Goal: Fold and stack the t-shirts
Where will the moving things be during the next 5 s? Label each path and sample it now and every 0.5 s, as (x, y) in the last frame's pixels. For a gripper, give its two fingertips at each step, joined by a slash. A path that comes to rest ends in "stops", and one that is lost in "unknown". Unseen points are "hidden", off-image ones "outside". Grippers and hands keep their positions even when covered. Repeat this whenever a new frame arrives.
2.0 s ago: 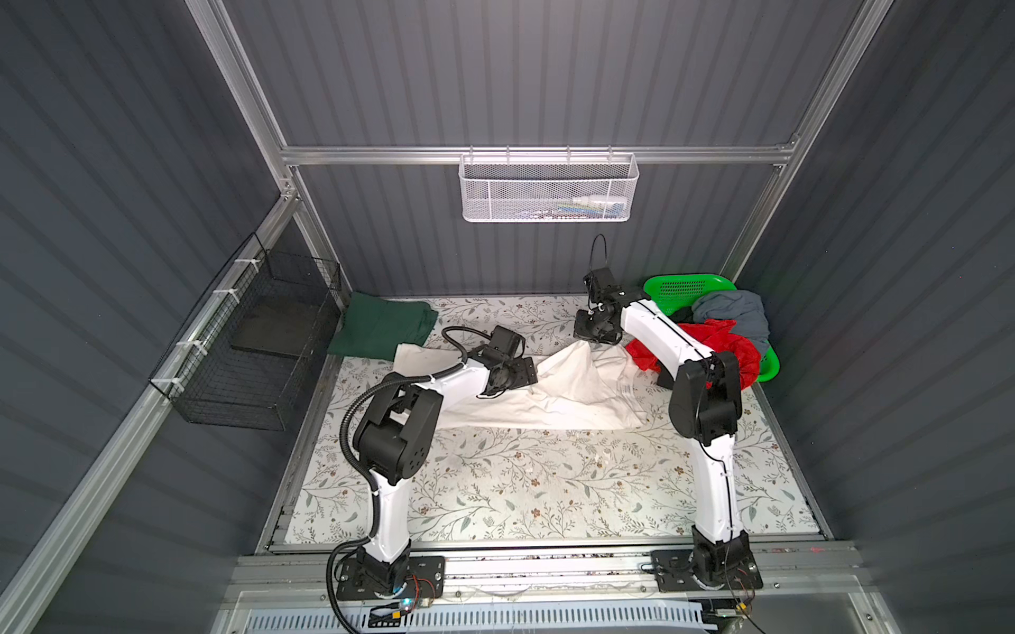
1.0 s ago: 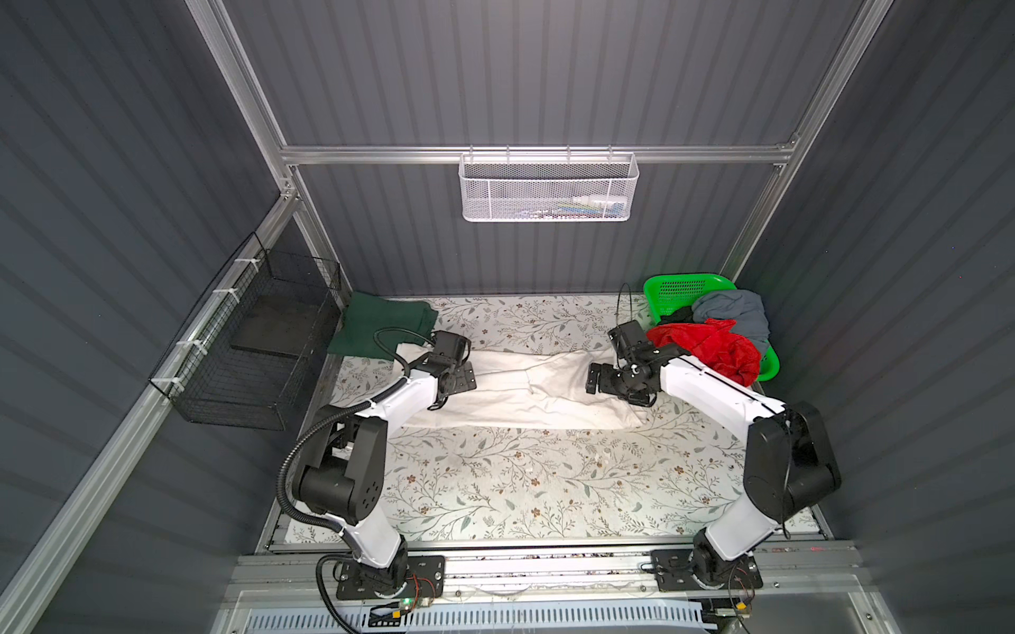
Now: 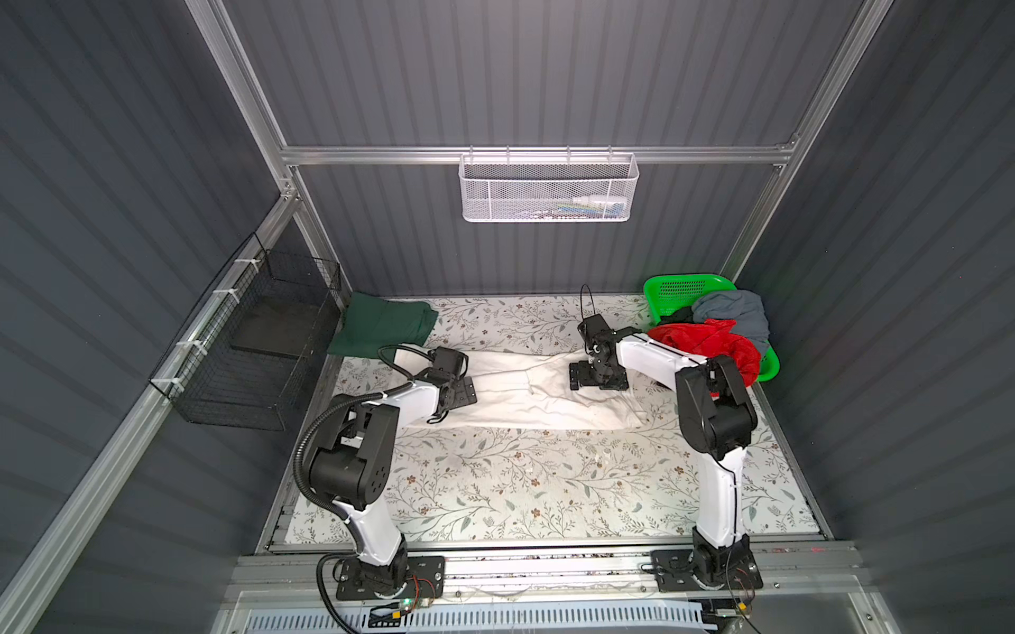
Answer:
white t-shirt: (527, 390) (527, 390) (523, 391) (506, 407) (506, 407) (506, 407) (507, 407) (518, 407) (530, 412) stops
robot's left gripper: (433, 403)/(468, 394) (437, 413)/(471, 401) (455, 424)/(487, 417) (462, 450)/(496, 446) (457, 452)/(496, 448) (460, 452)/(499, 451) (461, 456)/(495, 456) (481, 447)/(498, 448) (528, 464)/(552, 474) (508, 442)/(548, 455) (464, 452)/(501, 456)
robot's right gripper: (574, 385)/(607, 384) (572, 377)/(604, 374) (572, 372)/(586, 370) (551, 354)/(570, 353) (589, 343)/(607, 344) (595, 381)/(597, 381) (585, 381)/(587, 380) (587, 374)/(588, 374) (588, 356)/(592, 356) (604, 350)/(620, 353) (606, 362)/(619, 366)

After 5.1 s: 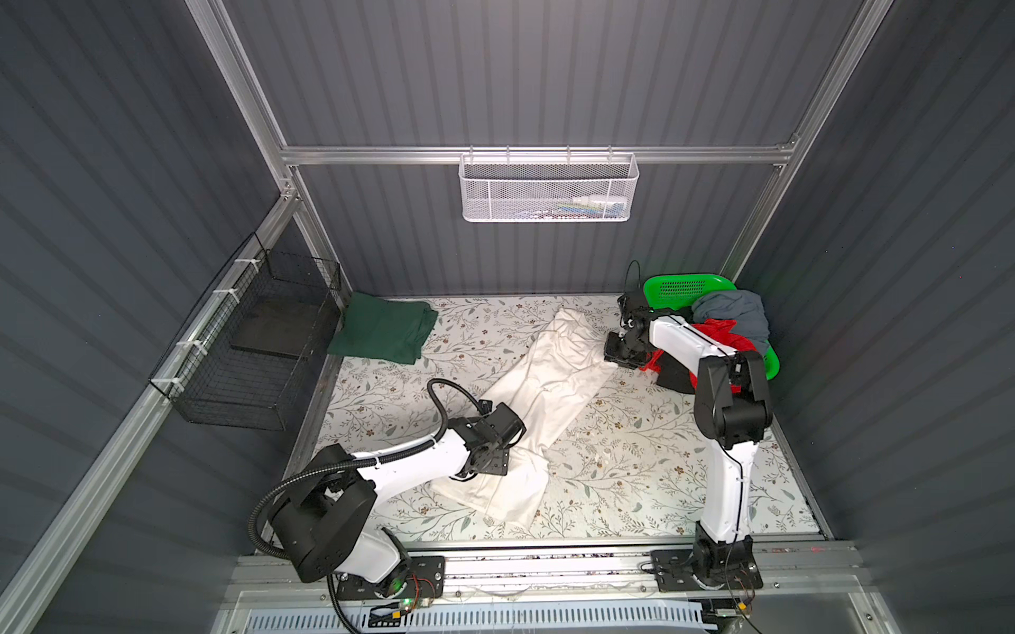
white t-shirt: (533, 415) (536, 417) (558, 422) (558, 422) (558, 422) (558, 422) (553, 419) (545, 415) (538, 407) stops
robot's left gripper: (464, 456)/(497, 460) (486, 465)/(510, 468) (543, 467)/(562, 475) (510, 424)/(542, 429) (522, 360)/(550, 361) (526, 352)/(548, 351) (538, 348)/(538, 348) (500, 334)/(500, 334) (481, 341)/(510, 332) (469, 363)/(501, 353) (458, 415)/(493, 406)
robot's right gripper: (605, 357)/(617, 361) (603, 356)/(611, 356) (598, 346)/(610, 346) (599, 328)/(631, 332) (612, 375)/(644, 388) (616, 411)/(649, 425) (616, 413)/(649, 427) (610, 414)/(644, 426) (602, 419)/(635, 431) (595, 442)/(626, 456) (593, 462)/(620, 477)

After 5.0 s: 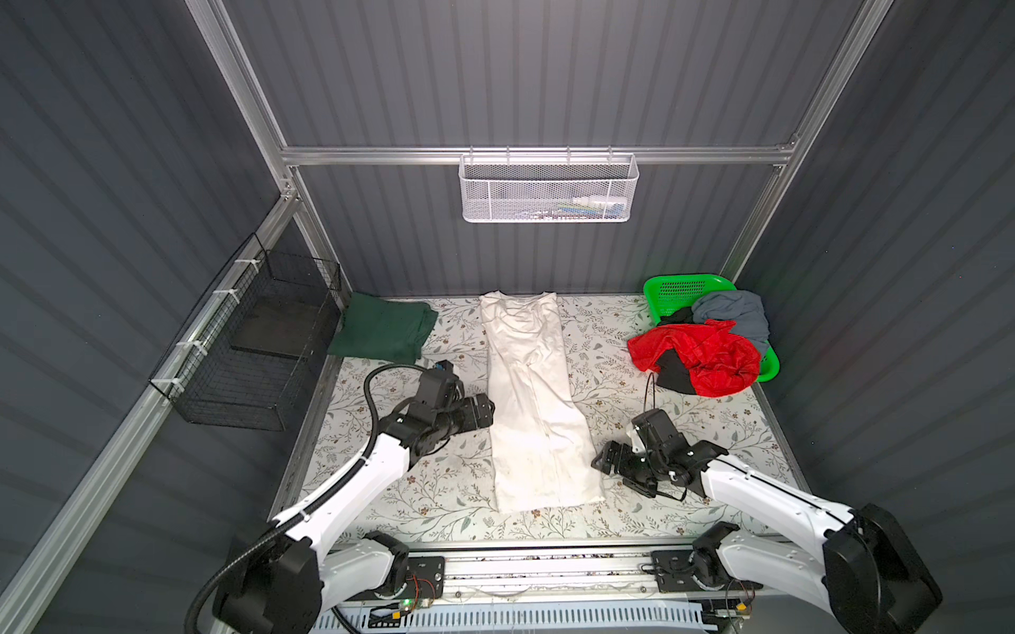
white t-shirt: (538, 407) (538, 407) (538, 407) (538, 407) (537, 408) (534, 409) (531, 411) (530, 407) (531, 392) (531, 378) (530, 372)
robot's left gripper: (458, 415)/(493, 406) (466, 463)/(494, 455) (480, 490)/(505, 484) (490, 506)/(508, 503) (505, 507)/(506, 507) (502, 504)/(503, 504) (497, 502)/(497, 502) (490, 495)/(491, 495) (505, 444)/(506, 444) (501, 401)/(502, 401) (491, 396)/(492, 396)
robot's right gripper: (593, 462)/(620, 477) (594, 479)/(609, 487) (594, 489)/(602, 494) (592, 494)/(598, 497) (593, 497)/(594, 497) (591, 498)/(591, 498) (579, 509)/(579, 509) (579, 502)/(579, 502) (594, 460)/(594, 460) (590, 415)/(591, 415) (584, 415)/(584, 415)

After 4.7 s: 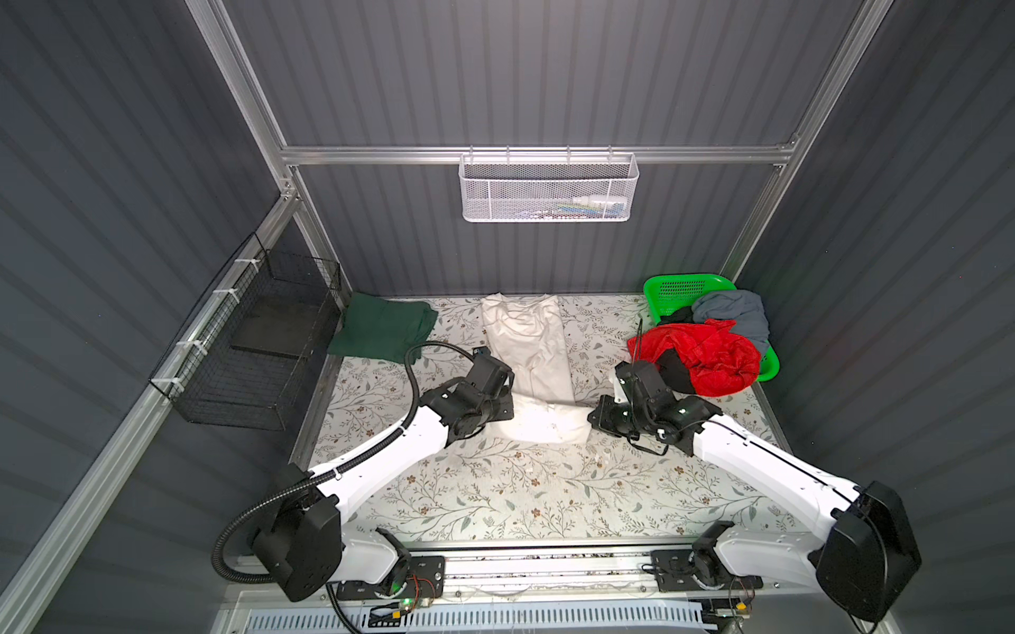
robot's left gripper: (500, 401)/(501, 401) (488, 395)/(489, 395) (487, 383)/(488, 383) (485, 374)/(486, 374) (462, 355)/(498, 353) (455, 349)/(491, 348) (438, 362)/(476, 358) (490, 381)/(516, 376) (518, 388)/(544, 386) (519, 365)/(545, 366) (510, 336)/(545, 340)
robot's right gripper: (588, 417)/(588, 417) (581, 409)/(581, 409) (577, 389)/(577, 389) (570, 379)/(573, 381) (594, 378)/(625, 389) (609, 405)/(643, 417) (593, 417)/(623, 431) (590, 420)/(618, 438) (596, 422)/(625, 441) (602, 425)/(631, 444) (603, 433)/(631, 454)

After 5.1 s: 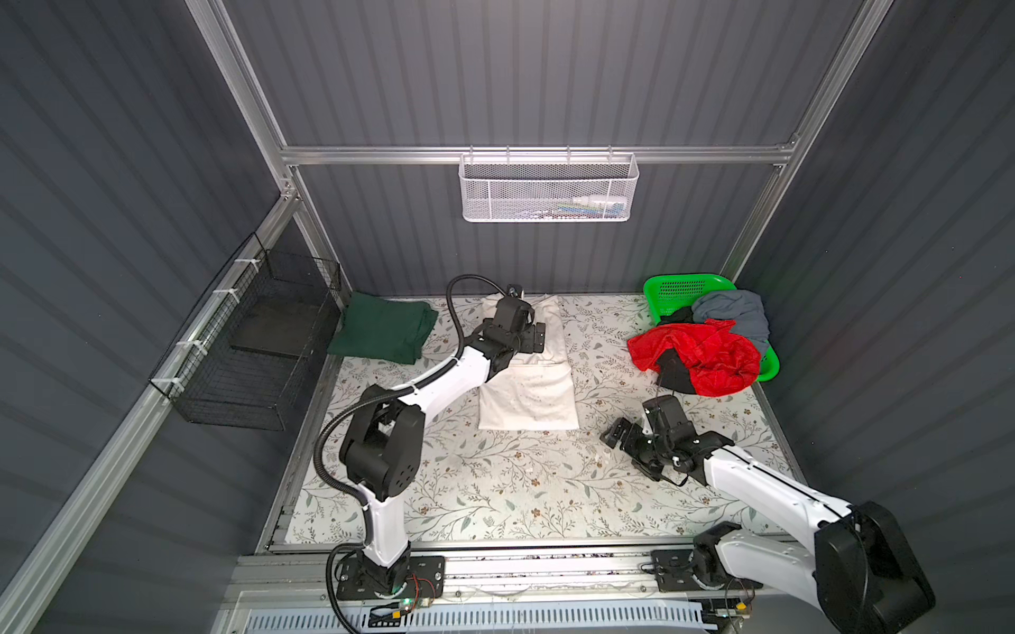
white t-shirt: (527, 365) (527, 365) (527, 365) (527, 365) (527, 365) (527, 365) (527, 365) (529, 367) (531, 370) (529, 384) (532, 386)
robot's left gripper: (503, 327)/(540, 330) (445, 359)/(484, 354) (433, 396)/(464, 382) (462, 425)/(479, 412) (467, 430)/(481, 417) (488, 431)/(498, 422) (491, 426)/(492, 426) (489, 418)/(490, 417) (489, 406)/(489, 406) (481, 424)/(482, 424) (484, 441)/(485, 441)
robot's right gripper: (602, 435)/(630, 456) (581, 424)/(608, 443) (570, 415)/(588, 429) (565, 416)/(579, 429) (567, 418)/(578, 429) (566, 421)/(573, 428) (571, 427)/(571, 428) (577, 421)/(577, 421) (579, 421)/(579, 421) (573, 439)/(573, 439) (577, 444)/(577, 444)

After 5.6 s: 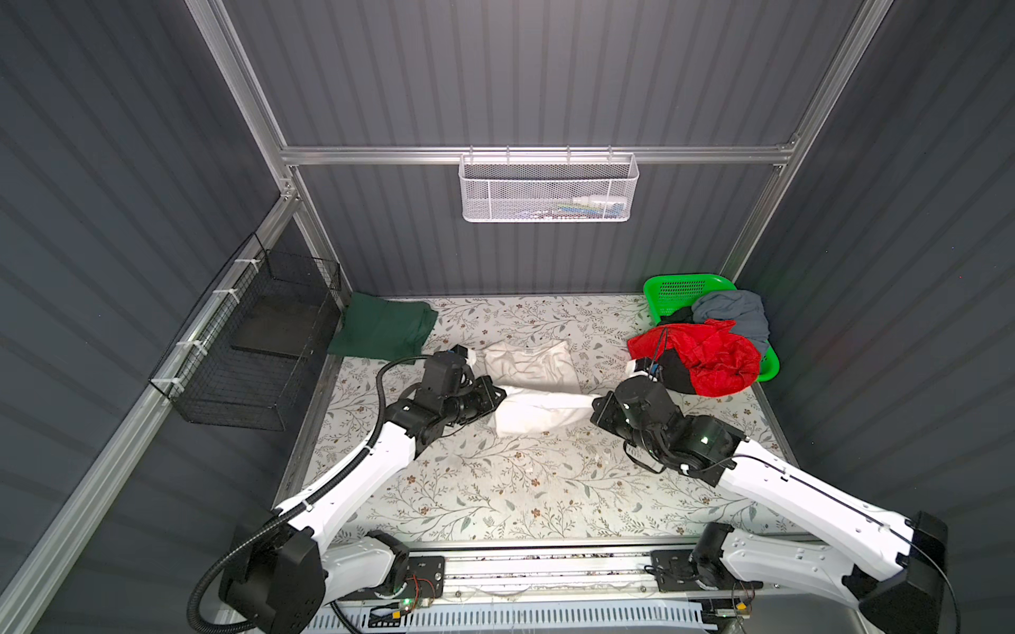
robot's left gripper: (504, 394)/(505, 394) (502, 368)/(503, 368) (501, 356)/(502, 356) (501, 349)/(501, 349) (495, 340)/(505, 333) (463, 346)/(494, 333) (481, 394)/(497, 385) (488, 399)/(501, 391) (496, 404)/(507, 396) (496, 417)/(506, 411) (491, 424)/(499, 419)
robot's right gripper: (593, 403)/(594, 403) (590, 373)/(590, 373) (580, 351)/(581, 351) (578, 344)/(578, 344) (570, 331)/(580, 337) (581, 331)/(608, 345) (555, 348)/(581, 359) (534, 342)/(557, 353) (523, 350)/(545, 363) stops

